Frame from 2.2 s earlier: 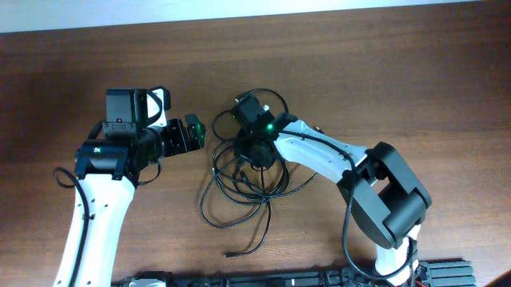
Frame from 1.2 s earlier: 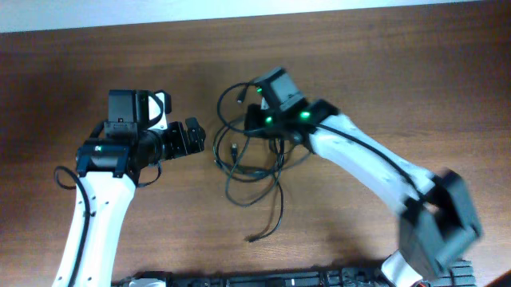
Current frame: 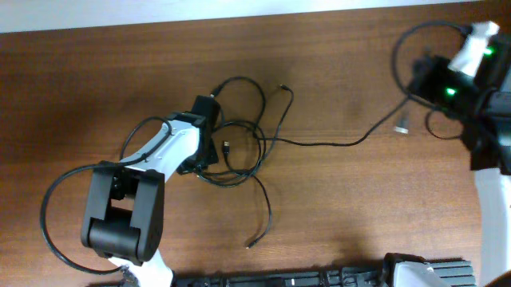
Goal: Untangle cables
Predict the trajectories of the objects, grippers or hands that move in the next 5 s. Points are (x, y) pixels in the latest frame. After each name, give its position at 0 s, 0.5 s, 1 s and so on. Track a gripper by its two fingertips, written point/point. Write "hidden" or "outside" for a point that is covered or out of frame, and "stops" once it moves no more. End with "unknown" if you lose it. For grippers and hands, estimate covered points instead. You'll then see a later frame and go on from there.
black cable: (302, 130) (275, 140) (259, 147) (256, 154) (257, 161) (260, 159) (275, 148) (332, 109) (350, 104) (364, 107) (375, 108)
thin black cable: (236, 172) (220, 164) stops
black cable: (243, 143) (224, 139) (224, 140) (224, 140) (224, 140) (222, 139) (222, 139) (225, 139) stops
robot's left gripper: (194, 167)/(194, 167) (172, 166)/(175, 165) (172, 165)/(178, 162) (172, 166)/(179, 161) (172, 165)/(180, 160) (172, 165)/(180, 160) (172, 165)/(180, 160) (172, 165)/(181, 159) (168, 171)/(202, 157) (129, 167)/(177, 159) (120, 180)/(170, 172)
robot's right gripper: (416, 69)/(416, 69) (371, 107)/(371, 107) (263, 154)/(264, 153) (248, 160)/(257, 150) (238, 169)/(265, 148) (237, 171)/(263, 152) (263, 158)/(263, 158) (354, 79)/(354, 79) (362, 81)/(363, 81) (388, 72)/(388, 72) (389, 78)/(390, 78)

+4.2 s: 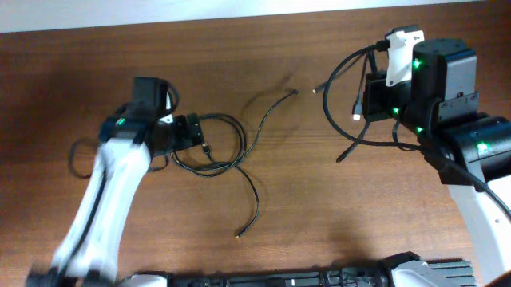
black cable: (357, 106) (368, 107) (380, 109) (403, 110) (431, 97) (463, 52) (453, 40) (454, 58) (462, 56) (469, 55) (472, 57)
robot's left gripper: (160, 146)/(198, 134) (120, 177)/(170, 170) stops
robot's right gripper: (370, 79)/(370, 79) (390, 71)/(390, 71) (390, 79)/(390, 79) (442, 76)/(442, 76) (467, 58)/(467, 58) (505, 19)/(505, 19) (455, 33)/(456, 33) (467, 71)/(467, 71) (478, 63)/(479, 63) outside (474, 6)/(492, 34)

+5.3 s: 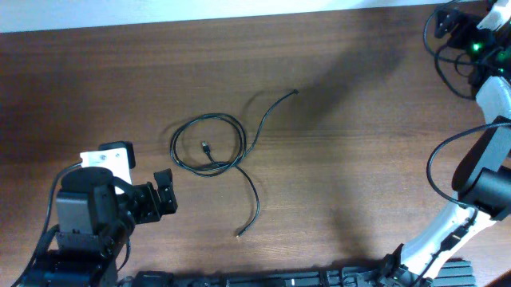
black cable: (473, 59) (474, 66) (467, 64) (454, 59) (442, 54) (438, 53) stops
thin black cable: (216, 163) (216, 163) (216, 163) (216, 163) (216, 163) (216, 163) (216, 163) (216, 163) (229, 155) (247, 142) (260, 134)
black cable: (226, 139) (226, 139) (226, 139) (226, 139) (226, 139) (226, 139) (226, 139) (226, 139) (239, 130) (258, 117) (270, 108)
robot's left gripper: (120, 180)/(170, 172) (120, 180)/(170, 172) (120, 180)/(170, 172) (120, 180)/(170, 172) (120, 180)/(170, 172) (120, 180)/(170, 172) (98, 168)/(151, 156) (61, 178)/(113, 153) (67, 177)/(118, 154) (128, 158)/(169, 141) (188, 155)/(210, 128)
robot's right gripper: (439, 9)/(467, 16) outside (500, 88)/(500, 88) (462, 68)/(491, 88) (381, 60)/(404, 76) (247, 135)/(272, 131) (161, 142)/(190, 133) (155, 136)/(181, 139) (162, 143)/(162, 143) (218, 111)/(218, 111) (224, 117)/(224, 117)

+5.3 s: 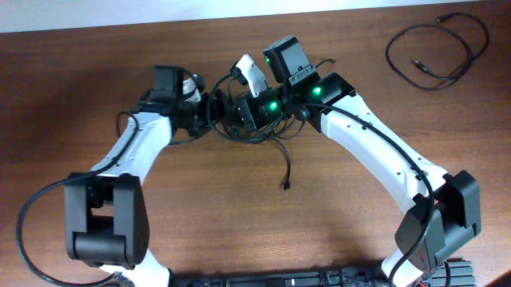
thin black cable: (258, 135) (295, 136) (345, 137) (396, 138) (431, 146) (488, 143) (496, 145) (493, 178) (487, 187) stops
black cable: (267, 110) (248, 108) (221, 105) (195, 102) (221, 116) (250, 125) stops
robot's left gripper: (217, 122)/(238, 107) (230, 123)/(248, 112) (221, 121)/(221, 121) (146, 127)/(146, 127) (196, 139)/(196, 139) (205, 141)/(205, 141) (205, 141)/(205, 141) (205, 137)/(205, 137) (205, 136)/(205, 136) (204, 137)/(206, 136) (201, 136)/(203, 135)
robot's right gripper: (226, 121)/(226, 121) (227, 123)/(227, 123) (269, 128)/(269, 128) (417, 103)/(417, 103) outside (506, 127)/(506, 127) (487, 148)/outside outside (464, 202)/(471, 244) (500, 233)/(508, 267) (483, 231)/(487, 241)

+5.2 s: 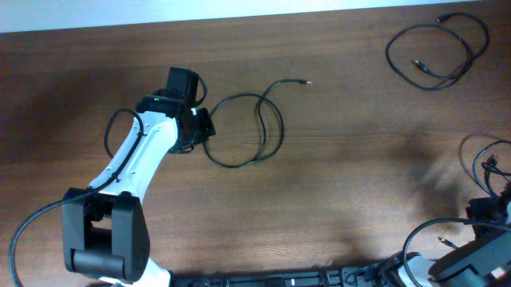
thin black cable: (489, 186) (486, 182) (483, 179) (482, 166) (486, 139) (485, 137) (481, 154) (463, 136) (457, 133) stops
robot's left gripper: (200, 137)/(204, 135) (200, 137)/(204, 135) (200, 135)/(205, 133) (199, 135)/(206, 132) (200, 135)/(205, 133) (201, 134)/(204, 133) (201, 131)/(205, 129) (201, 130)/(205, 129) (202, 130)/(205, 129) (136, 142)/(171, 122) (127, 150)/(161, 128)
robot's right gripper: (473, 226)/(479, 241) (464, 235)/(471, 266) (452, 212)/(459, 242) (451, 220)/(450, 236) (448, 186)/(448, 186) (509, 160)/(509, 160) outside outside (478, 119)/outside (284, 105)/(315, 98) (262, 122)/(282, 113)

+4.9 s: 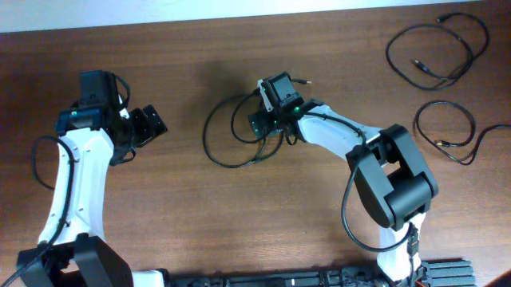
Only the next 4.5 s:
black cable: (250, 124) (294, 102) (324, 92) (337, 80) stops
robot's right gripper: (254, 123)/(283, 109) (304, 87)/(304, 87) (328, 75)/(329, 75) (361, 71)/(366, 67) (364, 78)/(400, 59) (377, 178)/(427, 147) (377, 163)/(428, 145) (367, 159)/(412, 153) (358, 158)/(400, 151) (365, 155)/(407, 153)

